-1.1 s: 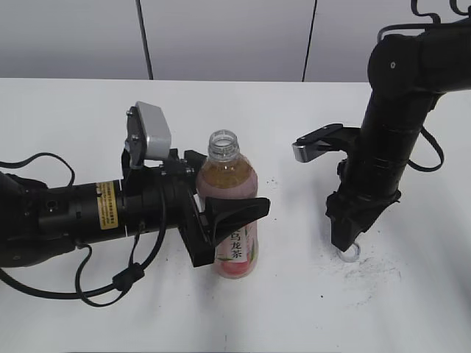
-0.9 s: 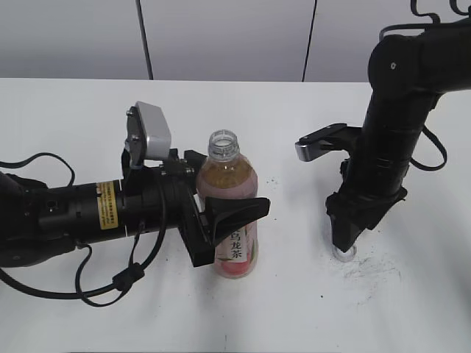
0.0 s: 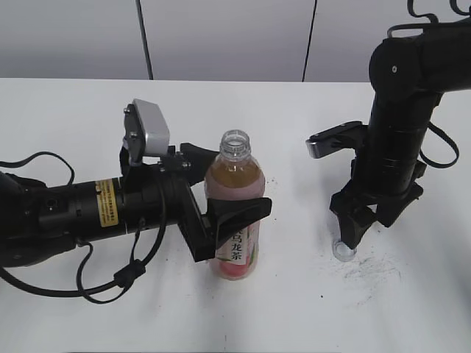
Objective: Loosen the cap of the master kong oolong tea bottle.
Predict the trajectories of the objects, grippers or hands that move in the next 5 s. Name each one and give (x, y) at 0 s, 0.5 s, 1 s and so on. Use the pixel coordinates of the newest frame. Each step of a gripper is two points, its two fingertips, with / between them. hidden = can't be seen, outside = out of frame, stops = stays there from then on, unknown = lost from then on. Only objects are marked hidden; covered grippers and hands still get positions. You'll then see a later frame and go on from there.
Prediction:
robot's left gripper: (250, 167)/(269, 199) (254, 174)/(271, 211) (252, 132)/(272, 170) (238, 57)/(263, 102) (122, 42)/(162, 70) outside outside stops
robot's right gripper: (351, 246)/(379, 228) (350, 246)/(378, 228) (349, 246)/(378, 228) (349, 246)/(378, 228) (349, 246)/(378, 228) (357, 256)/(387, 238) (380, 236)/(415, 218) outside outside stops

